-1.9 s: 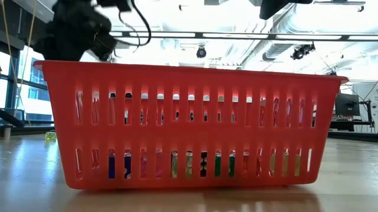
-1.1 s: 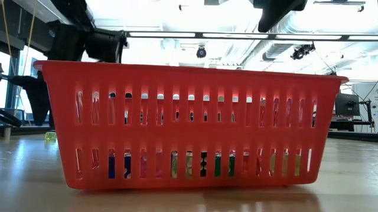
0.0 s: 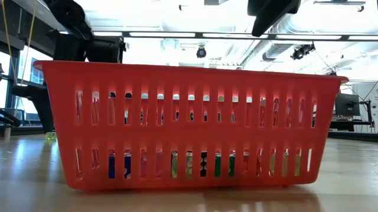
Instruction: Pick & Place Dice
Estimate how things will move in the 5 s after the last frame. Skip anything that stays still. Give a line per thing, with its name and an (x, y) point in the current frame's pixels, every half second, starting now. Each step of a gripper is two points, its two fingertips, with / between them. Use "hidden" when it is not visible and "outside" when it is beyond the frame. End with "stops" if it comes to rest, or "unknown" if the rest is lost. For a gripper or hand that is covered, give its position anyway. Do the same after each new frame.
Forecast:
translucent yellow-green die: (51, 137) (51, 137) (53, 136) hidden hidden (163, 17) (192, 13) (209, 16) hidden hidden hidden
left gripper: (47, 134)/(63, 134) (44, 139)/(61, 138) (50, 140)/(58, 139) outside outside (159, 8)/(172, 27) (192, 5)/(202, 23) (209, 7)/(217, 22) (206, 16)/(211, 30) (195, 59)/(195, 73) (178, 91)/(193, 95)
right gripper: (249, 15)/(255, 37) (249, 16)/(255, 37) (249, 18)/(253, 38) (249, 12)/(256, 34) (253, 6)/(262, 29) (266, 0)/(275, 20) (248, 0)/(257, 10) (223, 0)/(221, 12) (225, 0)/(221, 17) (259, 3)/(255, 28) (262, 20)/(266, 42)

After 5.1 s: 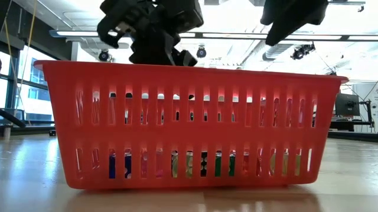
left gripper: (174, 97)/(193, 99) (165, 115)/(188, 115) (163, 120)/(185, 120) (160, 125)/(182, 125) (158, 130)/(180, 130) (158, 134)/(178, 134) (160, 136)/(174, 136) (161, 134)/(173, 134) (161, 131)/(172, 131) (165, 89)/(178, 90) (163, 15)/(175, 18)
right gripper: (263, 24)/(268, 45) (283, 24)/(290, 43) (281, 31)/(290, 49) (279, 39)/(290, 54) (276, 43)/(288, 58) (272, 44)/(285, 58) (268, 48)/(281, 61) (266, 48)/(279, 61) (263, 48)/(276, 61) (265, 26)/(276, 42) (276, 4)/(282, 21)

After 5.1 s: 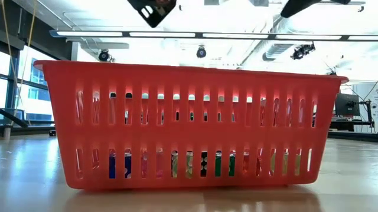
translucent red die: hidden (177, 5) (194, 2) (216, 14) (227, 22) hidden hidden hidden hidden hidden hidden
left gripper: (162, 0)/(175, 4) (183, 0)/(200, 22) (199, 0)/(215, 21) (224, 0)/(229, 14) (234, 0)/(233, 6) (196, 0)/(197, 1) (134, 0)/(140, 3) (99, 0)/(108, 9) (98, 4)/(103, 19) (106, 9)/(106, 29) (107, 9)/(105, 30)
right gripper: (278, 0)/(283, 16) outside outside outside (243, 0)/(248, 1) (243, 0)/(248, 3) outside outside outside outside outside

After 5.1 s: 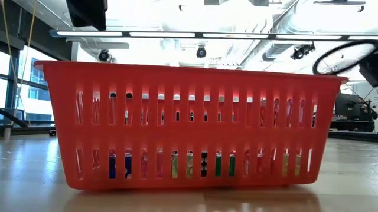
purple die: hidden hidden hidden hidden (258, 23) (255, 12) (246, 2) hidden hidden hidden hidden
left gripper: (106, 9)/(105, 30) (70, 21)/(79, 20) (39, 30)/(56, 11) (33, 25)/(48, 9) (27, 19)/(39, 7) (30, 15)/(40, 3) (35, 11)/(44, 1) (41, 23)/(48, 6) (52, 53)/(63, 38) (63, 91)/(81, 90) (56, 118)/(74, 118)
right gripper: outside outside outside outside (250, 27)/(260, 31) (245, 23)/(262, 11) (228, 21)/(242, 7) (225, 29)/(233, 31) (264, 39)/(270, 41) (291, 40)/(298, 41) (295, 44)/(301, 45)

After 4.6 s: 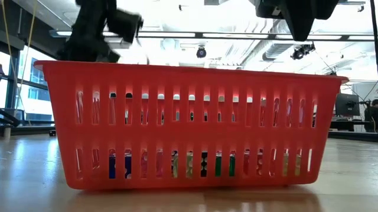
left gripper: (62, 100)/(80, 100) (54, 122)/(72, 122) (57, 128)/(74, 128) (57, 130)/(73, 130) (52, 128)/(68, 128) (49, 129)/(65, 129) (51, 133)/(64, 133) (54, 136)/(63, 135) (55, 136)/(63, 135) (56, 136)/(64, 135) (64, 95)/(74, 95)
right gripper: (296, 39)/(302, 41) (295, 45)/(301, 47) (283, 51)/(290, 52) (277, 54)/(283, 54) (275, 54)/(282, 55) (274, 54)/(281, 55) (274, 55)/(281, 55) (272, 55)/(279, 56) (272, 55)/(279, 56) (273, 55)/(279, 56) (279, 54)/(286, 55)

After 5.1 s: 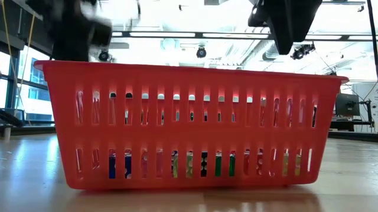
black die: hidden hidden (157, 5) (127, 32) (151, 19) (180, 35) (190, 31) hidden hidden hidden hidden
left gripper: (66, 85)/(77, 85) (121, 0)/(131, 4) (155, 0)/(161, 14) (120, 32)/(136, 37) (147, 16)/(163, 35) (183, 32)/(190, 58) (178, 39)/(183, 58) (138, 59)/(148, 67) (97, 79)/(113, 77) (91, 96)/(109, 95) (86, 109)/(105, 109)
right gripper: (280, 54)/(287, 54) (311, 44)/(319, 44) (374, 22)/(377, 22) outside (375, 21)/(377, 20) (374, 26)/(377, 25) outside outside (328, 21)/(337, 23) (325, 28)/(335, 30) (323, 34)/(333, 35)

